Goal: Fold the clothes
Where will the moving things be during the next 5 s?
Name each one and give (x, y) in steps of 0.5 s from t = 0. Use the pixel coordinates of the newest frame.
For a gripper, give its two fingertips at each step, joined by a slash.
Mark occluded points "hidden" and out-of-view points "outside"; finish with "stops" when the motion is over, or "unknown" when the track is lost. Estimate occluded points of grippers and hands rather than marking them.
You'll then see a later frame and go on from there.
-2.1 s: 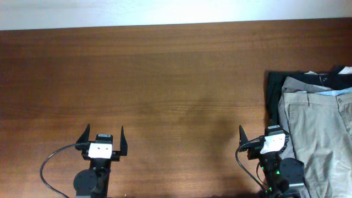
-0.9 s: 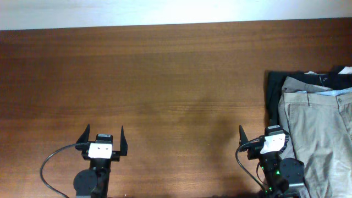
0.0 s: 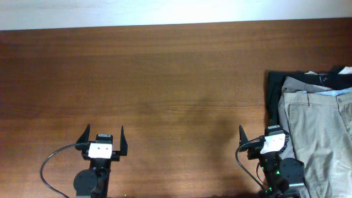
khaki shorts: (322, 144) (322, 144) (322, 144) (322, 144) (322, 144) (322, 144) (324, 139) (275, 127) (197, 118) (192, 117) (182, 112)
robot's left gripper: (90, 125)/(121, 127) (106, 121)/(135, 131) (103, 96)/(133, 105) (108, 83)/(136, 89) (108, 82)/(135, 88) (108, 82)/(135, 88) (108, 82)/(135, 88) (96, 67)/(124, 72) (60, 60)/(95, 62) (145, 66)/(150, 67) (154, 64)/(154, 64)
robot's right gripper: (241, 126)/(269, 121) (229, 132)/(254, 120) (231, 112)/(256, 107) (281, 86)/(302, 102) (281, 93)/(297, 101) (298, 97)/(299, 98) (290, 101)/(294, 103) (260, 26)/(260, 26) (148, 69)/(169, 60) (247, 44)/(275, 47) (235, 56)/(259, 59)

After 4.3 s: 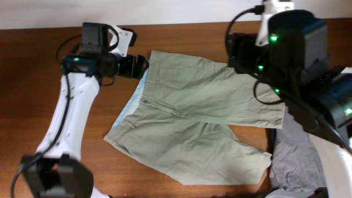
khaki shorts: (196, 119) (186, 114) (177, 109) (155, 101) (149, 100) (154, 93) (154, 92) (148, 90) (152, 89) (160, 94) (157, 95)
robot's left gripper: (128, 58)/(147, 63) (142, 81)/(152, 83) (156, 75)/(156, 75) (91, 76)/(95, 75) (79, 86)/(91, 84) (90, 107)/(101, 104) (99, 109)/(110, 107) (100, 106)/(111, 104) stops
robot's right gripper: (232, 39)/(261, 38) (241, 54)/(266, 57) (235, 57)/(259, 59) (228, 61)/(252, 62) (218, 105)/(234, 105) (218, 70)/(220, 70) (221, 99)/(239, 103) (208, 76)/(209, 76) (226, 79)/(247, 85) (221, 97)/(221, 97) (186, 81)/(206, 81)

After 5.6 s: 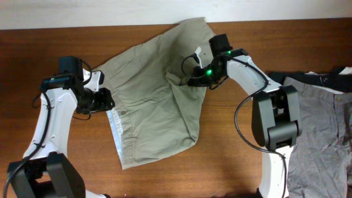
khaki shorts: (156, 95) (177, 99) (176, 99) (171, 99) (166, 98) (166, 96) (166, 91) (162, 90) (162, 90) stops
robot's left gripper: (101, 107)/(114, 104) (101, 106)/(114, 103) (127, 114)/(135, 114) (96, 119)/(97, 119) (95, 109)/(105, 104) (110, 150)/(121, 146) (120, 143)/(120, 143) (93, 143)/(97, 140) (112, 155)/(117, 152) (111, 154)/(115, 150) (111, 151)/(111, 151)
robot's right gripper: (189, 84)/(189, 84) (252, 98)/(271, 104) (227, 90)/(242, 94) (232, 92)/(250, 96) (240, 131)/(252, 135) (241, 121)/(241, 121) (240, 123)/(240, 123) (236, 124)/(237, 125) (236, 124)/(237, 124) (236, 123)/(237, 123) (243, 113)/(243, 113)

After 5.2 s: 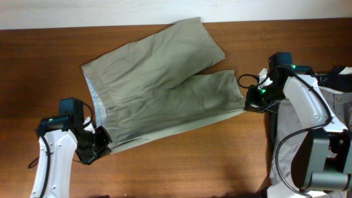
khaki shorts: (159, 88) (156, 97) (155, 99) (156, 98) (175, 91) (172, 88) (169, 85) (166, 81) (166, 81) (166, 81) (143, 91)
robot's left gripper: (109, 152)/(109, 152) (105, 164)/(105, 164) (104, 163)/(104, 163) (104, 160)/(104, 160) (105, 150)/(105, 150) (96, 100)/(96, 100) (85, 104)/(99, 94) (106, 127)/(112, 123) (67, 127)/(68, 127) (109, 125)/(117, 121) (61, 113)/(69, 107)
robot's right gripper: (247, 109)/(247, 109) (291, 54)/(293, 55) (226, 118)/(238, 124) (239, 114)/(239, 114) (270, 80)/(270, 80) (223, 24)/(223, 24) (216, 33)/(237, 39) (232, 63)/(243, 67) (225, 78)/(240, 80) (225, 76)/(236, 78) (219, 82)/(230, 85)

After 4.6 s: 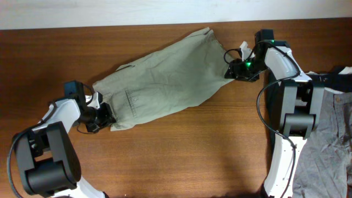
khaki shorts: (166, 81) (137, 94) (148, 101) (152, 104) (152, 104) (152, 104) (161, 98) (161, 98) (157, 100) (167, 103) (170, 103)
robot's left gripper: (115, 122)/(115, 122) (61, 114)/(70, 107) (88, 106)/(97, 102) (88, 105)/(100, 100) (91, 109)/(102, 104) (91, 109)/(103, 104) (91, 109)/(103, 104) (106, 92)/(109, 91) (110, 89)/(110, 89) (86, 94)/(103, 89) (94, 108)/(110, 102)
robot's right gripper: (225, 77)/(236, 79) (210, 84)/(221, 85) (210, 106)/(223, 107) (209, 78)/(209, 78) (206, 85)/(209, 85) (210, 82)/(215, 83) (221, 57)/(221, 57) (219, 86)/(231, 88) (224, 119)/(224, 119) (220, 96)/(222, 96) (207, 112)/(208, 113)

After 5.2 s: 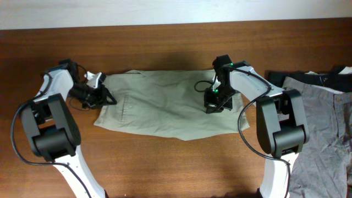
khaki shorts: (171, 103) (144, 94) (168, 93) (176, 99) (178, 100) (176, 97) (180, 105) (180, 106) (178, 105) (175, 102) (172, 97)
robot's left gripper: (113, 104)/(118, 103) (92, 76)/(92, 76) (149, 69)/(149, 69) (181, 75)/(181, 75) (176, 87)/(189, 88) (153, 98)/(155, 98) (149, 90)/(149, 90) (155, 81)/(155, 81) (125, 67)/(127, 67) (150, 129)/(151, 129) (122, 102)/(122, 102)
robot's right gripper: (207, 113)/(208, 113) (212, 114)/(212, 114) (216, 111)/(216, 111) (212, 115)/(212, 115) (219, 120)/(220, 121) (198, 118)/(198, 118) (213, 94)/(213, 94) (214, 93)/(214, 93) (225, 93)/(225, 93) (209, 101)/(209, 101) (205, 126)/(205, 126)

